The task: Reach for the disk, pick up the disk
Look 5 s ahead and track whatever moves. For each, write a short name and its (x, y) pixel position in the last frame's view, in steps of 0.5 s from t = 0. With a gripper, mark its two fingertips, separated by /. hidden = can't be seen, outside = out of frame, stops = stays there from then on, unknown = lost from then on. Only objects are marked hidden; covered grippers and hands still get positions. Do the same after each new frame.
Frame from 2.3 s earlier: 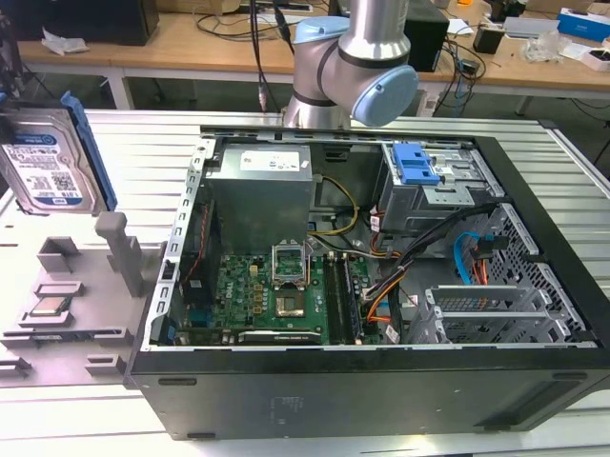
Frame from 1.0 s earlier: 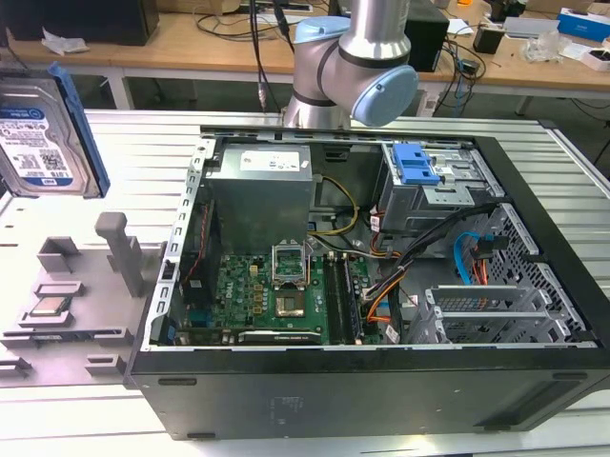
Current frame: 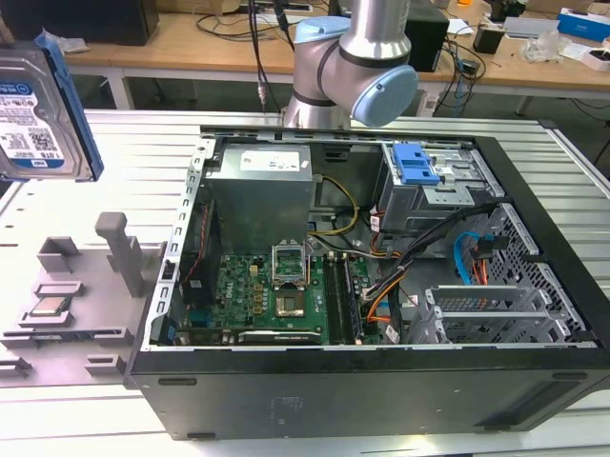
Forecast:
hard disk in blue caddy: (29, 112) (19, 89) (13, 72) (10, 68) (8, 63) (11, 59) (35, 60) (59, 60) (82, 61) (104, 61) (127, 61)
gripper: outside outside outside outside outside outside outside (21, 32)/(6, 44) (40, 32)/(26, 44) (66, 32)/(54, 44) (91, 32)/(80, 44)

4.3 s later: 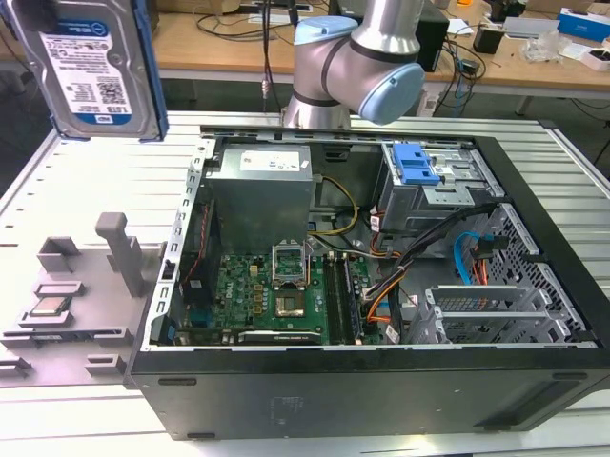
hard disk in blue caddy: (95, 61) (118, 61) (140, 61) (163, 62) (185, 62) (207, 63) (244, 64) (271, 64) (295, 65) (309, 65) (315, 66)
gripper: (55, 32)/(42, 44) (83, 32)/(71, 44) (104, 32)/(94, 44) (130, 32)/(121, 44) (156, 32)/(149, 44) (176, 32)/(170, 43) (223, 32)/(219, 43) (241, 32)/(239, 43) (264, 33)/(263, 44) (283, 33)/(283, 43) (289, 32)/(289, 43)

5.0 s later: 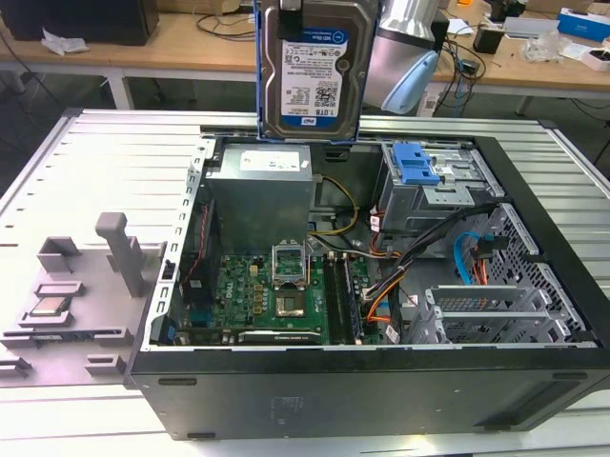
hard disk in blue caddy: (315, 66) (317, 69) (318, 73) (318, 77) (319, 79) (320, 83) (321, 86) (321, 90) (322, 93) (323, 97) (323, 102)
gripper: (289, 32)/(289, 43) (289, 34)/(290, 45) (290, 40)/(290, 51) (290, 44)/(291, 56) (290, 47)/(291, 59) (291, 51)/(291, 64) (291, 54)/(292, 68) (291, 57)/(292, 71) (292, 61)/(292, 75) (292, 65)/(293, 79) (292, 69)/(293, 84)

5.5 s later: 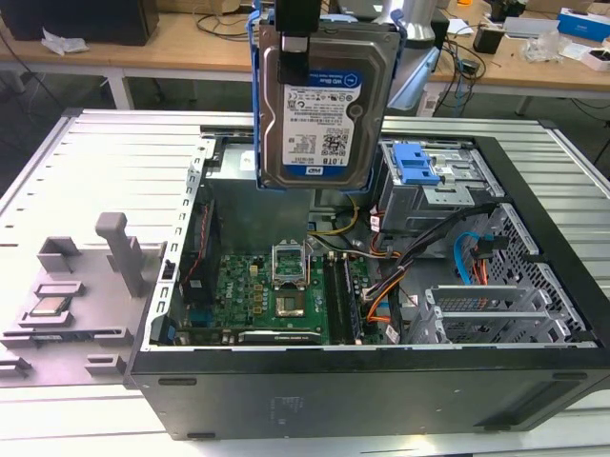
hard disk in blue caddy: (324, 106) (325, 110) (326, 114) (327, 120) (329, 126) (330, 132) (332, 141) (335, 153) (337, 164) (340, 173) (350, 178)
gripper: (293, 73)/(294, 89) (293, 78)/(294, 94) (294, 82)/(294, 99) (294, 87)/(295, 104) (295, 92)/(295, 110) (295, 98)/(296, 117) (296, 106)/(297, 126) (297, 116)/(298, 138) (298, 127)/(299, 150) (299, 135)/(300, 159) (308, 140)/(310, 166)

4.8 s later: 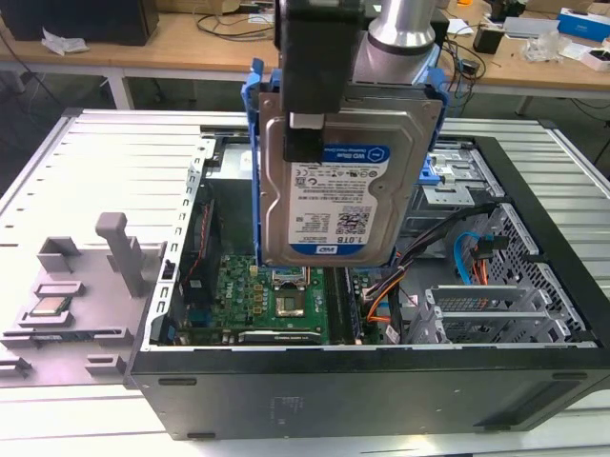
hard disk in blue caddy: (341, 178) (363, 179) (385, 179) (406, 180) (427, 181) (448, 181) (465, 182) (481, 183) (497, 183) (508, 185) (508, 194)
gripper: (301, 140)/(302, 166) (319, 140)/(322, 166) (344, 140)/(349, 165) (367, 140)/(373, 165) (393, 140)/(402, 165) (412, 140)/(423, 164) (434, 140)/(446, 164) (453, 140)/(466, 164) (469, 140)/(484, 164) (483, 141)/(499, 166) (484, 152)/(499, 177)

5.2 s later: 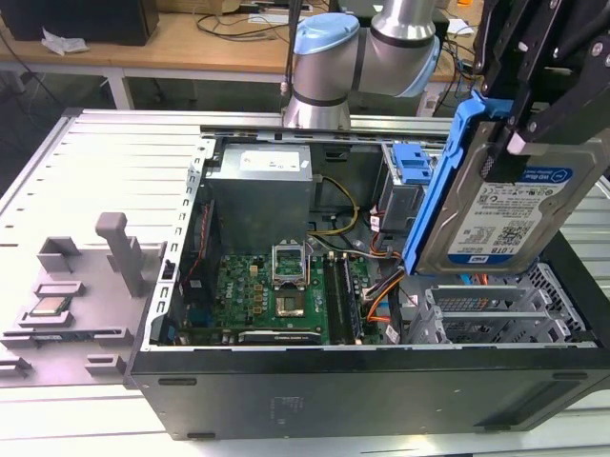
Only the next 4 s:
hard disk in blue caddy: (508, 197) (508, 204) (509, 209) (507, 214) (504, 220) (511, 227) (535, 227) (543, 229) (545, 231)
gripper: (484, 156)/(500, 180) (486, 163)/(501, 187) (487, 169)/(501, 194) (485, 175)/(499, 200) (483, 181)/(497, 205) (485, 188)/(499, 212) (519, 189)/(536, 213) (534, 189)/(551, 213) (527, 193)/(544, 217)

